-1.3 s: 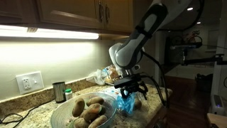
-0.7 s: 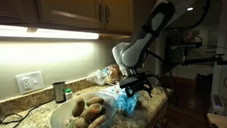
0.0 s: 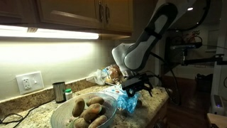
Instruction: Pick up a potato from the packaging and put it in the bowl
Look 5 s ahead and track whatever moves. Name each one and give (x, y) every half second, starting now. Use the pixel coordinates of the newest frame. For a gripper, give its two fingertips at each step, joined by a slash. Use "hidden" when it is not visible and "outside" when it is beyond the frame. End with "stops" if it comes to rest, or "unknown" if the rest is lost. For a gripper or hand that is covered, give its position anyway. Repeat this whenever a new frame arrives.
small brown potato: (137, 104) (137, 104) (137, 104) (138, 104) (138, 104) (138, 104) (138, 104) (137, 100) (135, 92) (133, 88) (130, 85)
gripper: (150, 96)/(137, 100) (148, 96)/(135, 100) (148, 96)/(135, 100) (147, 97)/(134, 101) (147, 100)/(134, 103) (146, 103)/(137, 106) (145, 104)/(138, 106) (142, 100)/(135, 102) (139, 93)/(132, 95) (137, 89)/(130, 91) (134, 87)/(126, 89)

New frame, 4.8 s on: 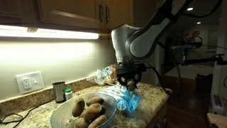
small brown potato: (132, 86) (127, 84) (120, 80) (114, 83) (108, 86) (103, 88) (98, 90) (93, 93) (92, 98) (91, 102) (90, 104)
large brown potato: (78, 107) (78, 107) (78, 107) (78, 107) (78, 107) (78, 107) (78, 107) (78, 107) (79, 107) (79, 109) (80, 112)
gripper: (135, 87)/(128, 89) (130, 86)/(123, 88) (123, 82)/(115, 85) (116, 83)/(109, 86) (111, 88)/(104, 92) (105, 90)/(98, 94) (99, 92)/(92, 96) (95, 94)/(89, 99) (94, 96)/(88, 101) (97, 93)/(87, 102) (100, 93)/(89, 102)

